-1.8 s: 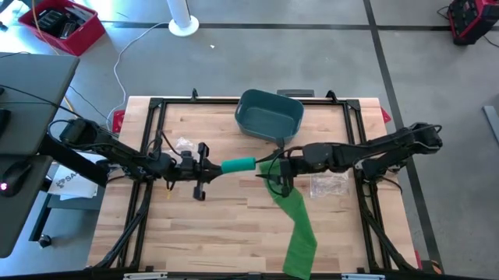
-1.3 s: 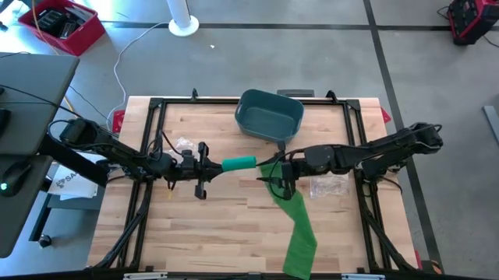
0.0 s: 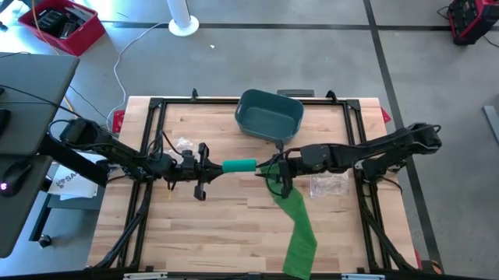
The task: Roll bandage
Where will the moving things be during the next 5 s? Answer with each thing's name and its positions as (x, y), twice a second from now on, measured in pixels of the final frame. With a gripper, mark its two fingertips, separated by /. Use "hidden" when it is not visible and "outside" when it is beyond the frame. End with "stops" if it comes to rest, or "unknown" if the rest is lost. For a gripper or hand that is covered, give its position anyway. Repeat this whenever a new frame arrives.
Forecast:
teal rolled bandage: (239, 166) (239, 169) (239, 166) (239, 164) (239, 164) (246, 165) (257, 166) stops
robot's left gripper: (228, 169)/(228, 169) (228, 169)/(228, 170) (228, 169)/(228, 169) (228, 169)/(228, 169) (228, 169)/(228, 169) (229, 165)/(229, 169) (247, 164)/(248, 174) (260, 158)/(262, 172) (258, 158)/(260, 170) (260, 162)/(260, 165) (260, 163)/(261, 173)
robot's right gripper: (255, 175)/(255, 169) (259, 188)/(255, 177) (259, 178)/(258, 166) (253, 175)/(252, 163) (251, 169)/(251, 165) (257, 167)/(257, 167) (272, 168)/(272, 168) (272, 167)/(272, 167) stops

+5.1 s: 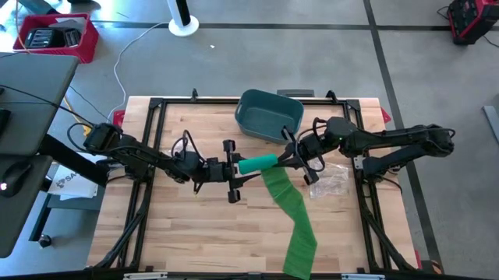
robot's left gripper: (259, 163)/(260, 173) (258, 160)/(260, 171) (259, 162)/(260, 164) (260, 163)/(260, 163) (260, 161)/(260, 161) (260, 163)/(261, 165) (260, 164)/(261, 166) (258, 160)/(259, 169) (257, 153)/(260, 162) stops

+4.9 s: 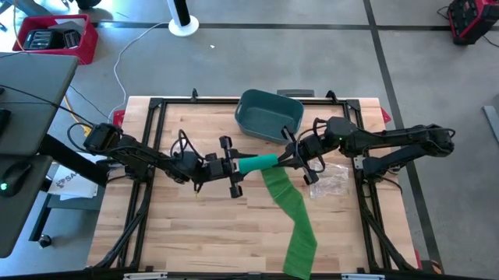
teal rolled bandage: (258, 163) (257, 163) (256, 164) (255, 167) (253, 167) (249, 172) (249, 169) (241, 173) (234, 180) stops
robot's left gripper: (258, 156)/(260, 165) (259, 158)/(259, 158) (261, 171)/(261, 171) (262, 168)/(262, 168) (257, 173)/(257, 173) (252, 181)/(251, 188) (237, 178)/(237, 188) (218, 153)/(221, 162) (217, 158)/(221, 167) (199, 163)/(203, 170) (190, 177)/(195, 183)
robot's right gripper: (273, 164)/(272, 164) (273, 164)/(273, 164) (268, 156)/(268, 156) (269, 166)/(269, 165) (266, 167)/(266, 167) (260, 166)/(260, 166) (261, 166)/(261, 166) (253, 177)/(253, 177) (243, 180)/(243, 180) (245, 181)/(245, 181) (247, 181)/(245, 175)

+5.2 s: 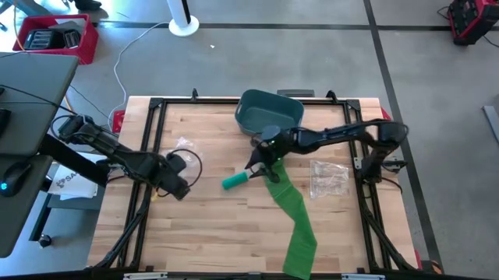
clear plastic bag: (181, 154) (181, 155) (201, 160) (209, 161) (209, 163) (196, 164) (195, 167) (195, 166) (200, 168) (218, 172) (223, 174)
robot's left gripper: (174, 176)/(180, 181) (176, 175)/(180, 177) (209, 179)/(210, 180) (203, 178)/(205, 184) (208, 182)/(209, 184) (211, 178)/(211, 178) (202, 185)/(203, 187) (192, 181)/(195, 185) (204, 181)/(204, 181) (220, 177)/(220, 177) (223, 179)/(223, 179)
robot's right gripper: (249, 178)/(245, 171) (260, 187)/(254, 178) (262, 190)/(256, 181) (261, 188)/(256, 180) (261, 188)/(256, 180) (252, 185)/(247, 176) (245, 187)/(241, 178) (246, 187)/(241, 179) (246, 188)/(242, 179) (242, 186)/(237, 176) (229, 179)/(225, 170)

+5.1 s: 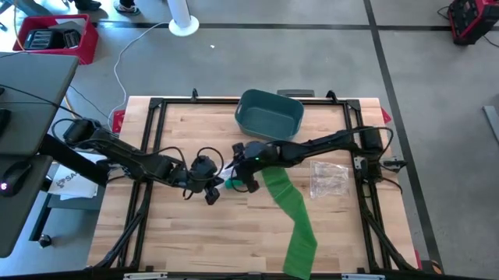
clear plastic bag: (224, 175) (225, 176) (239, 166) (253, 163) (258, 163) (260, 163) (260, 165) (257, 166) (255, 167) (254, 169) (254, 171)
robot's left gripper: (223, 180)/(223, 180) (223, 181)/(223, 181) (217, 169)/(219, 174) (246, 165)/(248, 173) (246, 153)/(250, 165) (250, 154)/(251, 156) (251, 155)/(251, 156) (252, 162)/(252, 162) (251, 163)/(251, 163) (251, 163)/(251, 163) (245, 165)/(245, 165)
robot's right gripper: (229, 178)/(226, 170) (229, 177)/(229, 177) (247, 158)/(247, 158) (269, 161)/(269, 161) (271, 161)/(271, 161) (270, 159)/(270, 159) (273, 161)/(273, 160) (269, 165)/(268, 153) (250, 164)/(250, 160) (253, 164)/(253, 163) (266, 163)/(266, 162)

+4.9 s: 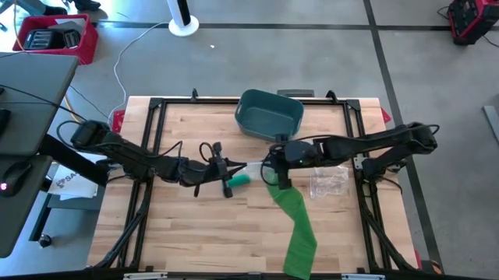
clear plastic bag: (254, 171) (255, 173) (254, 173) (248, 173) (248, 172) (247, 171) (246, 168) (242, 160) (245, 173) (242, 171) (248, 152)
robot's left gripper: (246, 165)/(246, 165) (241, 166)/(241, 166) (240, 166)/(240, 166) (240, 167)/(240, 167) (240, 167)/(240, 167) (240, 167)/(240, 167) (240, 167)/(240, 167) (241, 169)/(241, 169) (242, 170)/(242, 170) (243, 167)/(243, 169) (232, 143)/(236, 151)
robot's right gripper: (263, 163)/(263, 162) (275, 163)/(275, 162) (270, 167)/(269, 159) (255, 167)/(254, 160) (256, 170)/(255, 162) (257, 168)/(256, 161) (256, 168)/(255, 161) (257, 159)/(256, 152) (257, 165)/(256, 158) (251, 174)/(251, 173) (258, 133)/(258, 133)

